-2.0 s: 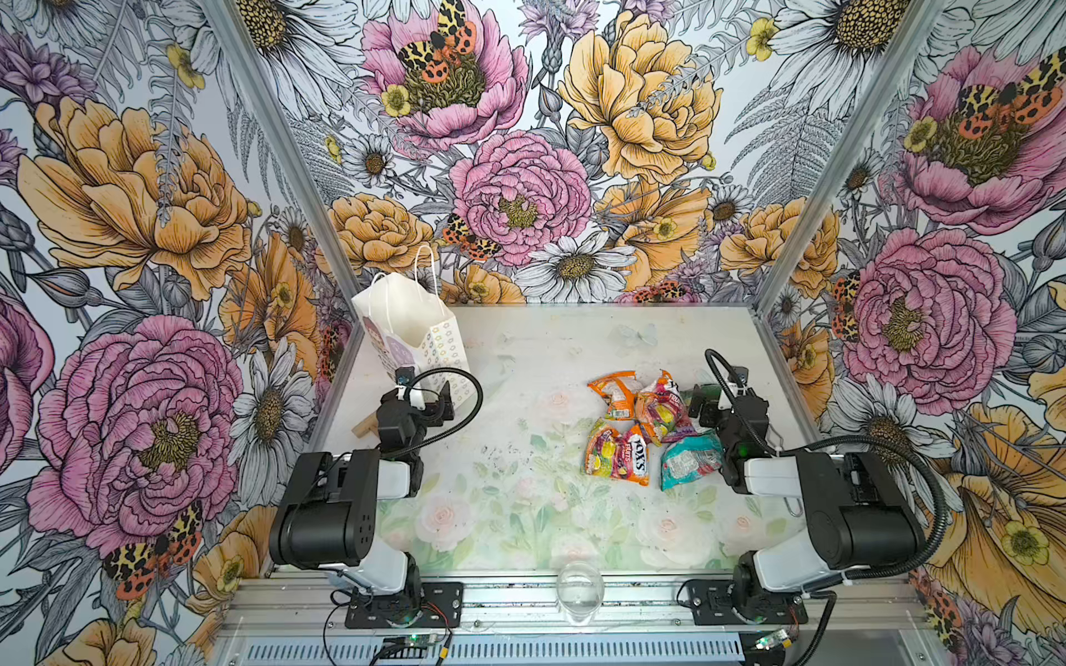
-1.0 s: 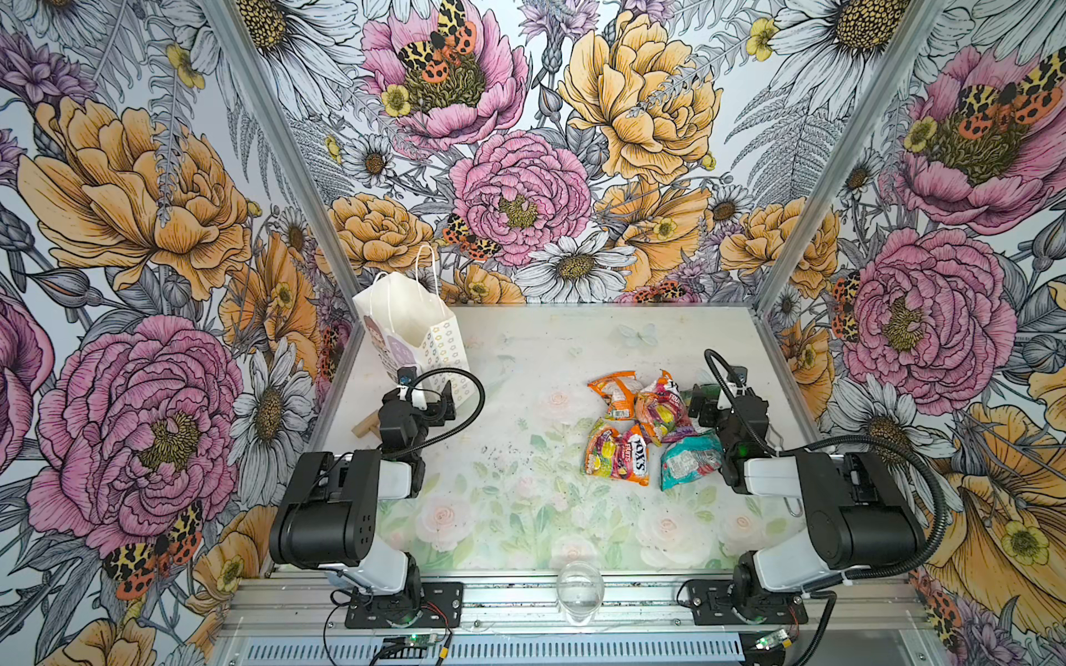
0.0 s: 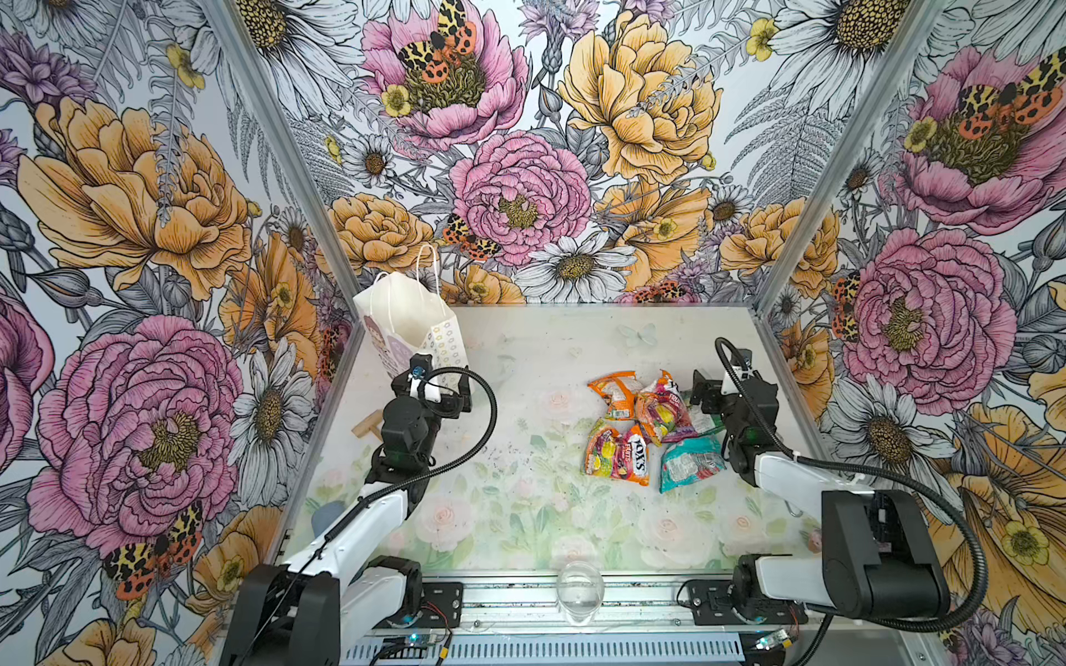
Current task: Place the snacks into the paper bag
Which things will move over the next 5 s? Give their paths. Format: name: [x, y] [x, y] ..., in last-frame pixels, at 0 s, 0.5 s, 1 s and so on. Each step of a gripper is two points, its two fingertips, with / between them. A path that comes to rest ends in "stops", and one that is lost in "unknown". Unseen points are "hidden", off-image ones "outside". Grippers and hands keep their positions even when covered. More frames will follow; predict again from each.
robot's left gripper: [423, 365]/[468, 369] [402, 374]/[444, 357] [389, 363]/[419, 327] [395, 353]/[417, 311] [384, 347]/[409, 304] [391, 350]/[418, 309] [390, 352]/[417, 312] [382, 355]/[409, 315] [380, 358]/[408, 320] stops
robot's right gripper: [695, 372]/[737, 374] [676, 357]/[715, 354] [659, 364]/[695, 358] [658, 371]/[695, 364] [660, 376]/[697, 368] [659, 379]/[696, 371] [659, 381]/[696, 372] [659, 382]/[695, 374] stops

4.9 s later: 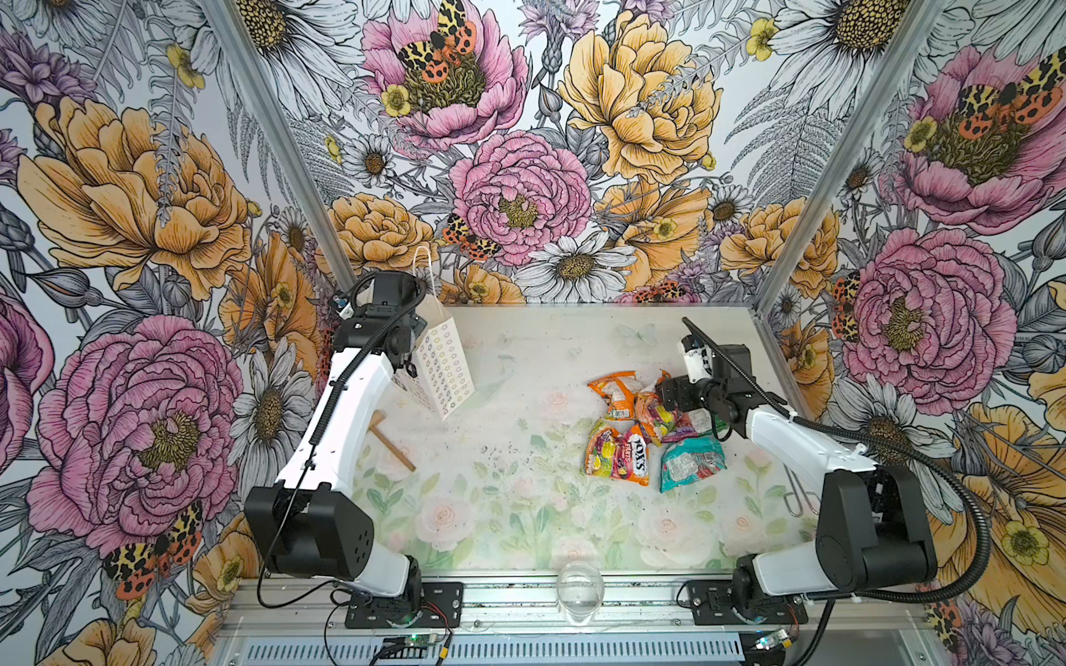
white paper bag: [416, 341] [416, 341] [416, 341] [416, 341] [416, 341] [416, 341] [416, 341] [417, 341] [426, 339] [452, 338] [496, 334]
robot's left gripper: [378, 354]/[402, 324] [380, 352]/[402, 325] [379, 352]/[399, 327] [378, 351]/[396, 329] [381, 351]/[397, 332] [382, 350]/[396, 333] [385, 348]/[395, 336] [389, 343]/[391, 341] [398, 338]/[398, 338] [425, 326]/[425, 326] [475, 319]/[475, 319]

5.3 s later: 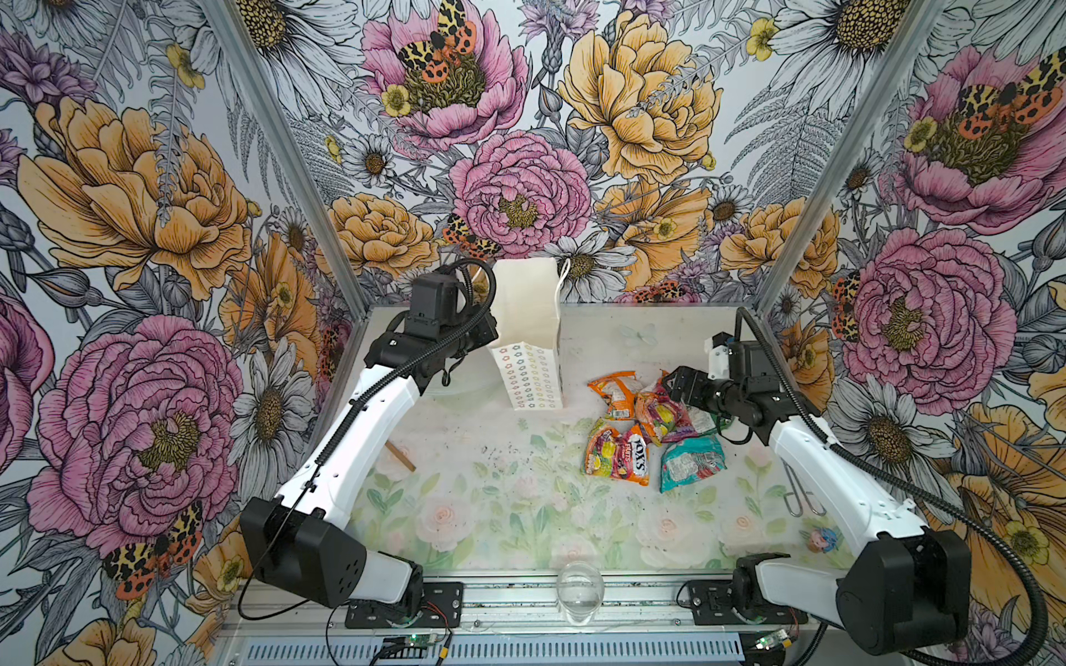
white paper bag: [525, 331] [540, 343] [548, 355] [551, 368] [557, 378] stops
orange Fox's candy packet: [661, 408] [661, 408] [661, 408] [661, 408] [661, 408] [660, 407] [657, 405] [656, 396] [657, 349] [659, 275] [621, 249]
robot's left gripper: [495, 322]/[495, 322] [505, 332]/[505, 332] [522, 346]/[522, 346] [517, 355]/[517, 355] [527, 364]/[527, 364] stops
robot's right gripper: [663, 382]/[696, 393] [662, 394]/[697, 414] [657, 404]/[692, 425] [656, 402]/[691, 423] [654, 401]/[687, 421] [656, 402]/[680, 417] [660, 406]/[671, 413] [661, 405]/[663, 407] [665, 355]/[668, 356] [673, 271]/[675, 272] [632, 245]/[635, 245]

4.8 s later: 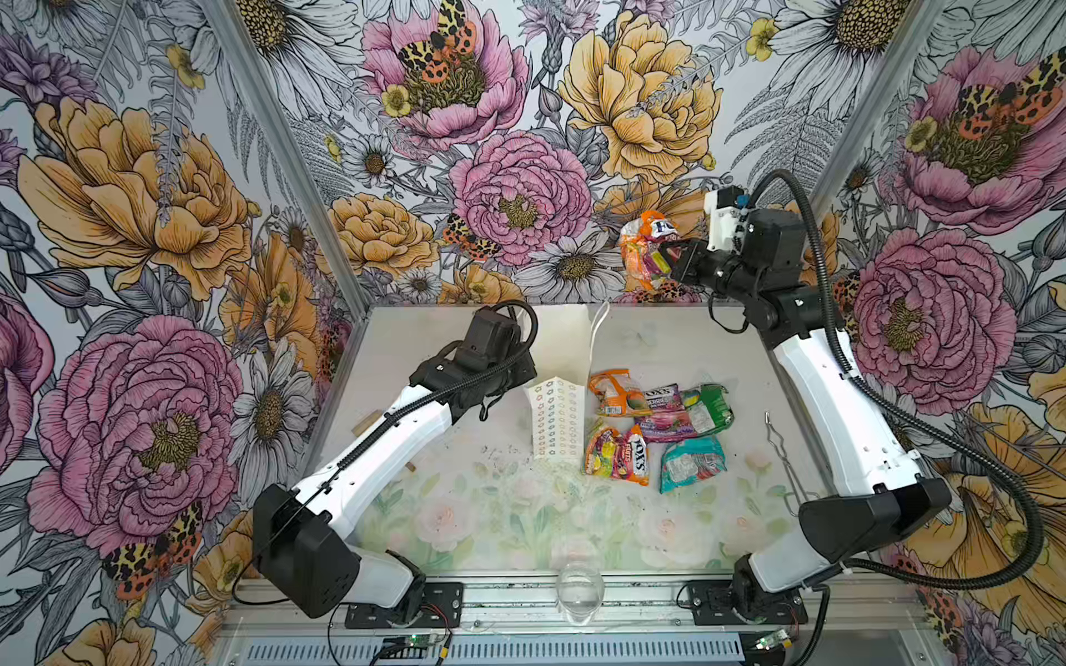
orange Fox's candy packet: [650, 251] [594, 252] [565, 273] [566, 303] [568, 308] [563, 305] [566, 315] [572, 325] [573, 336] [572, 350] [567, 359]
robot's right gripper: [661, 247]/[663, 248] [605, 242]/[608, 242] [576, 267]/[578, 267] [576, 298]/[578, 298] [579, 306]/[581, 306] [571, 294]/[574, 294] [572, 310]/[575, 310] [581, 321]/[584, 322] [583, 330]/[586, 330] [583, 344]/[586, 344] [581, 350]/[585, 350]

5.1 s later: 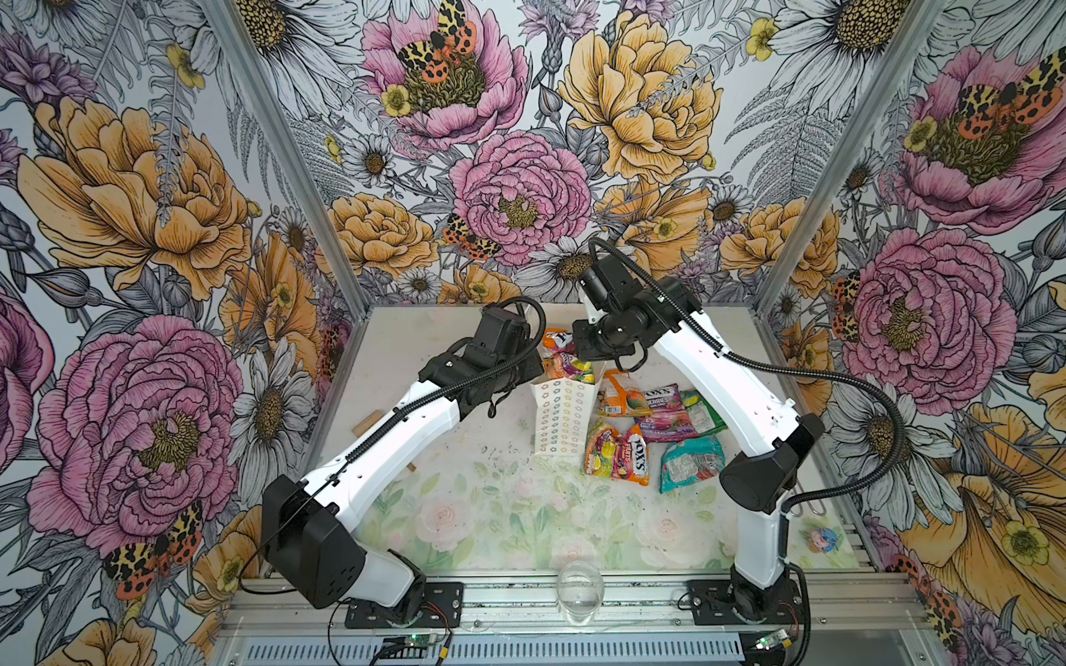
robot's right gripper: [579, 351]/[588, 350] [574, 347]/[589, 346] [563, 330]/[587, 326] [630, 373]/[661, 356] [653, 474]/[671, 445] [639, 482]/[650, 452] [633, 469]/[651, 441] [624, 462]/[650, 449] [627, 456]/[659, 456] [627, 448]/[658, 455] [619, 447]/[648, 459]

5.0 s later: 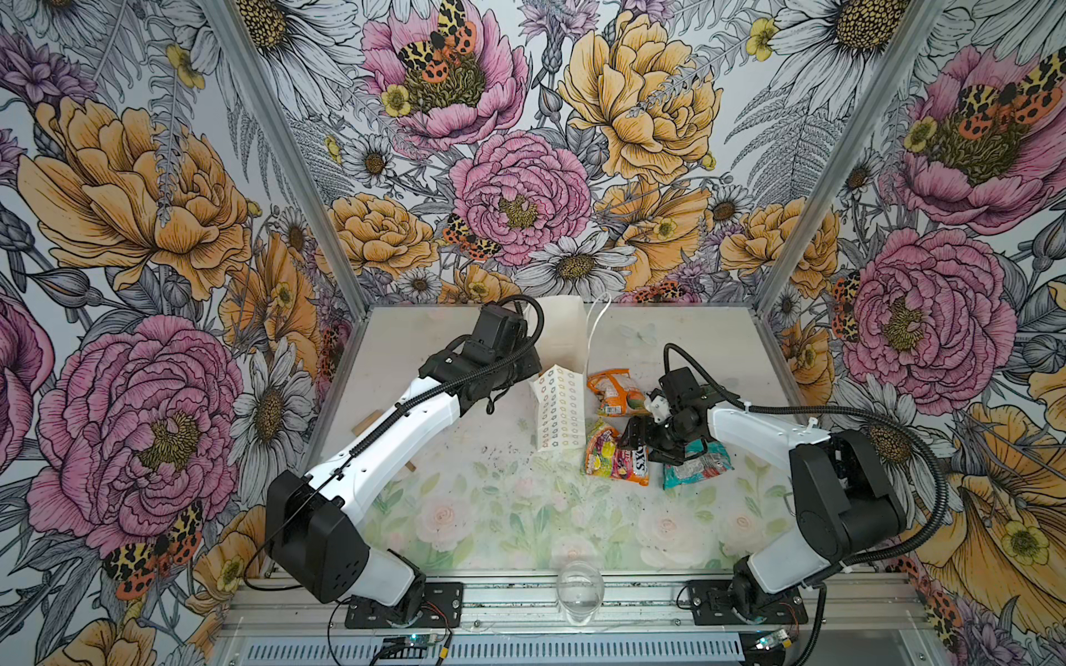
orange Fox's candy packet: [616, 451] [616, 451] [615, 451] [620, 448] [631, 400] [663, 290] [631, 250] [595, 238] [568, 268] [568, 290] [571, 295]
robot's right gripper: [619, 447]/[648, 459] [615, 449]/[643, 461] [625, 453]/[635, 457] [631, 451]/[636, 453] [645, 403]/[650, 403] [677, 290]/[684, 289] [657, 238]/[664, 236] [605, 238]/[611, 235] [584, 269]/[590, 265] [589, 282]/[594, 278] [588, 287]/[592, 282]

